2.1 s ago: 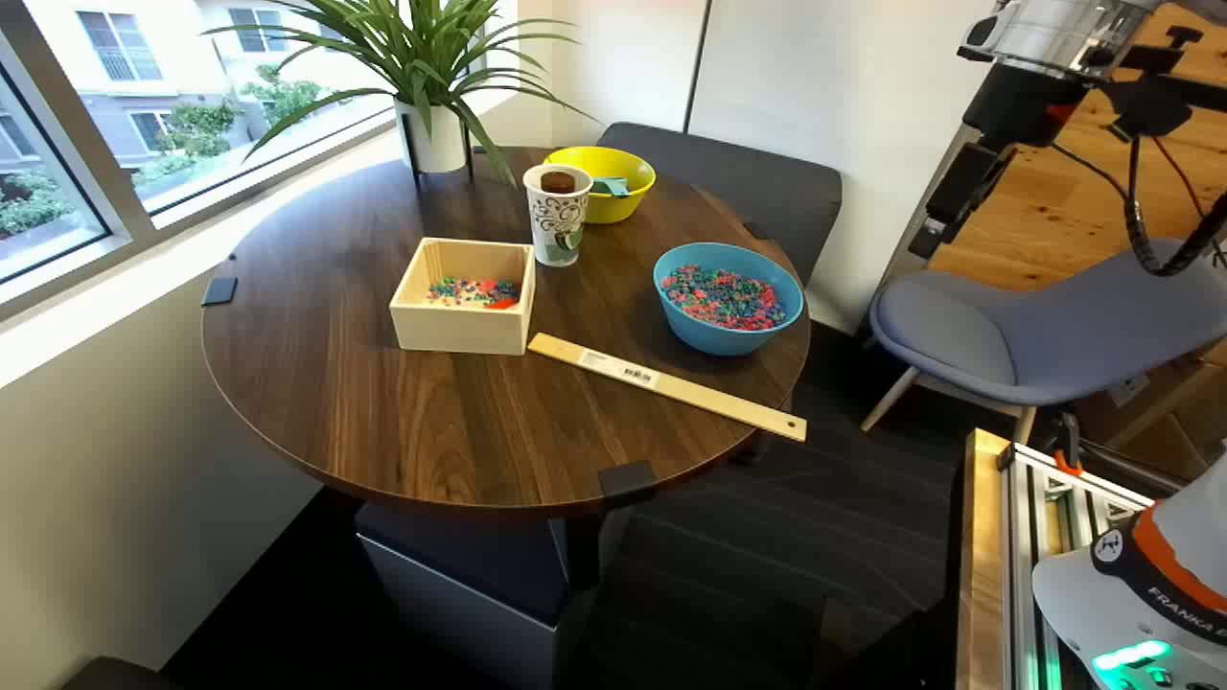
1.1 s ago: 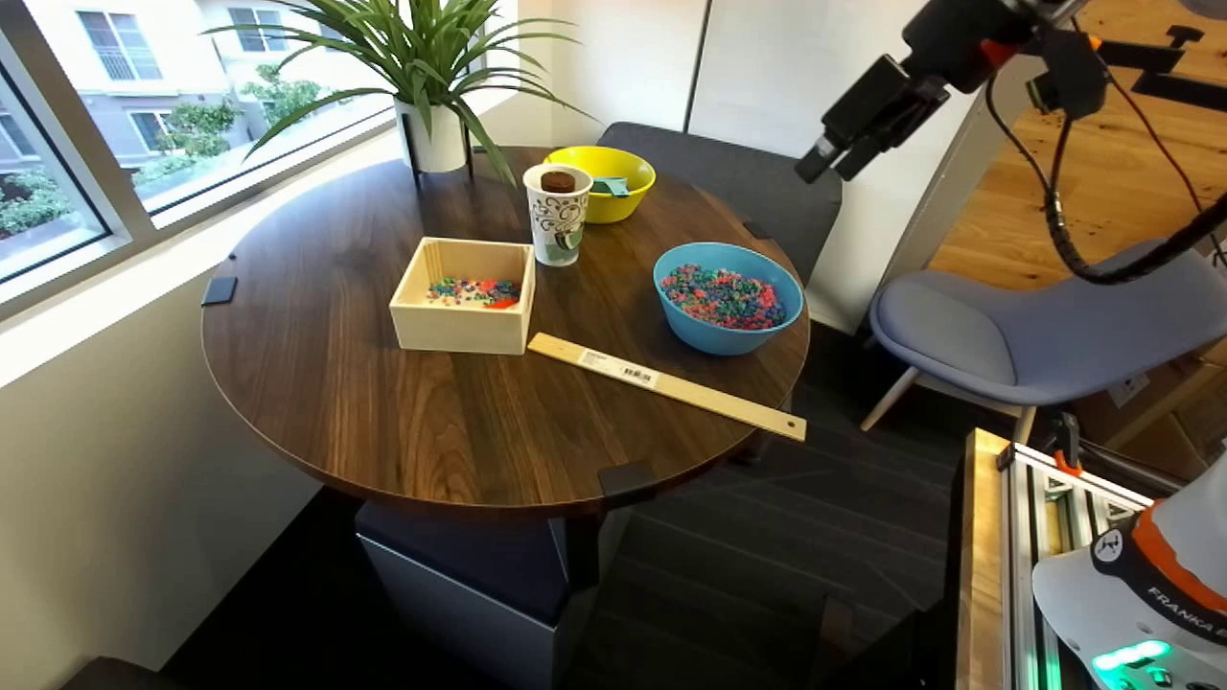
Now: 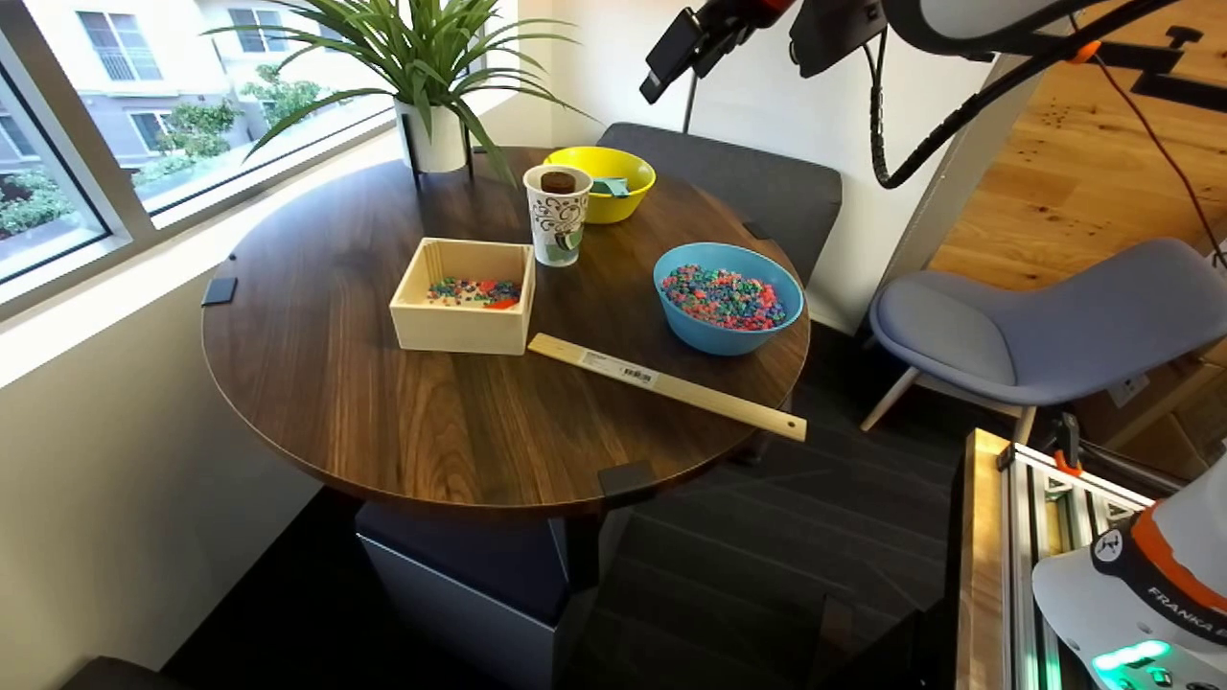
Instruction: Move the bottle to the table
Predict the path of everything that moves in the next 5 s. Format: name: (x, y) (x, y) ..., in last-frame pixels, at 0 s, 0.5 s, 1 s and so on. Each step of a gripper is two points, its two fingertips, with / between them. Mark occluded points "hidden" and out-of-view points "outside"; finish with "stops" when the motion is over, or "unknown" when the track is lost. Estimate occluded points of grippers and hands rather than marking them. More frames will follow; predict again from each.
gripper: (693, 70)/(647, 96) (642, 103)/(599, 135) (613, 150)/(570, 184) (607, 152)/(565, 183) (581, 141)/(544, 162) (570, 143)/(537, 167) (575, 153)/(544, 176) (576, 153)/(545, 176) (575, 151)/(544, 174) (580, 164)/(549, 188) (576, 179)/(547, 203)

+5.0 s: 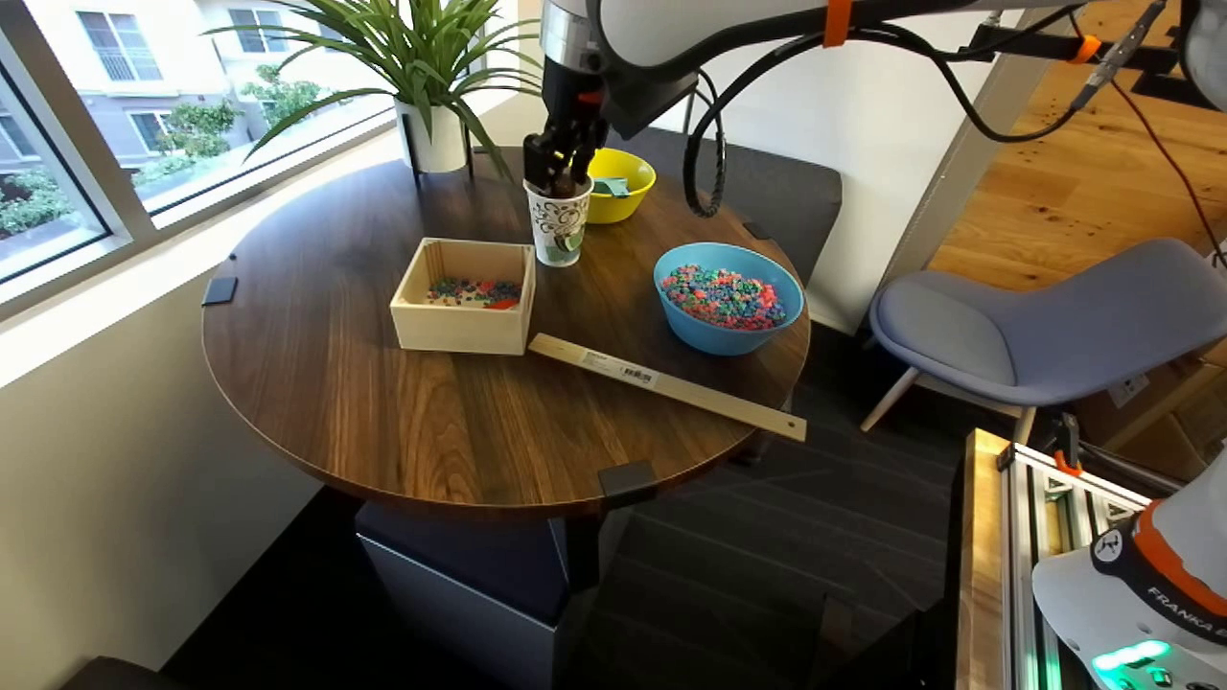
spice bottle with brown cap: (558, 217) (555, 209) (551, 154) (548, 90) (515, 169) (485, 233) (443, 314) (463, 376) (469, 378) (451, 359) (443, 355)
gripper: (576, 179)/(547, 203) (569, 186)/(548, 203) (575, 124)/(552, 137) (571, 20)/(555, 28) (527, 112)/(524, 131) (511, 165)/(511, 189) (438, 267)/(440, 312) (474, 326)/(478, 372) (482, 348)/(478, 387) (467, 306)/(457, 339) (448, 311)/(442, 351)

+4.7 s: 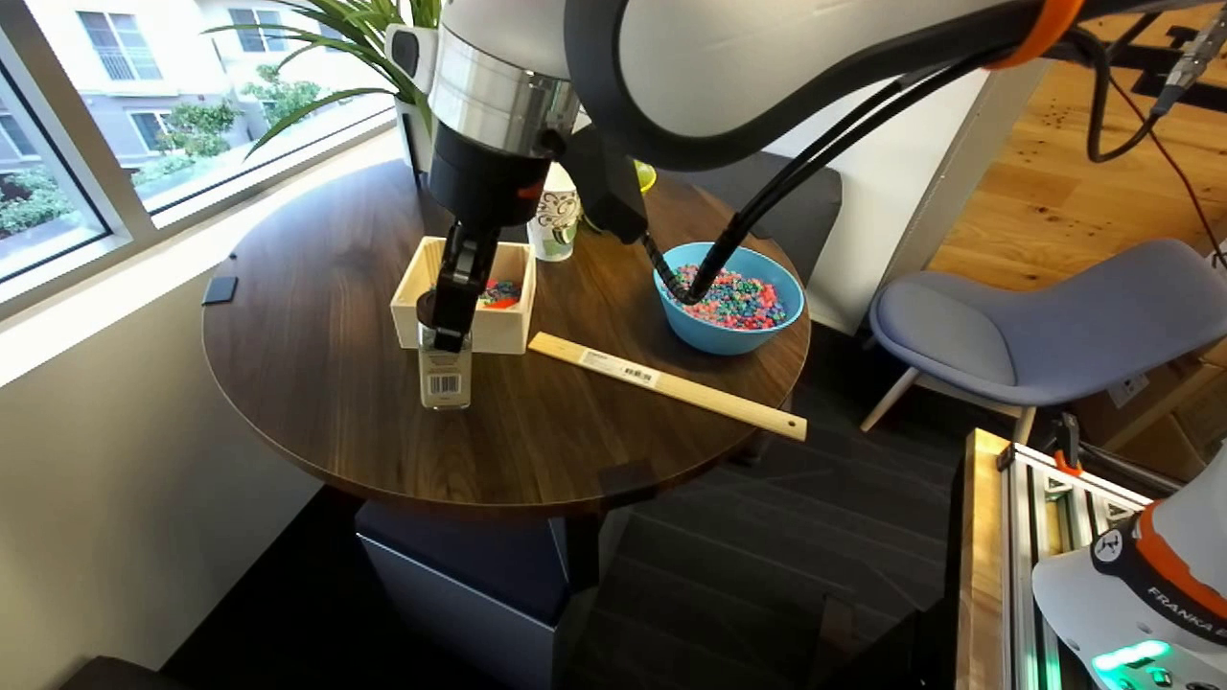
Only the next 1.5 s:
spice bottle with brown cap: (445, 353) (444, 358) (467, 377) (475, 385)
gripper: (457, 311)/(448, 346) (453, 311)/(450, 352) (473, 333)/(473, 374) (475, 308)/(474, 375)

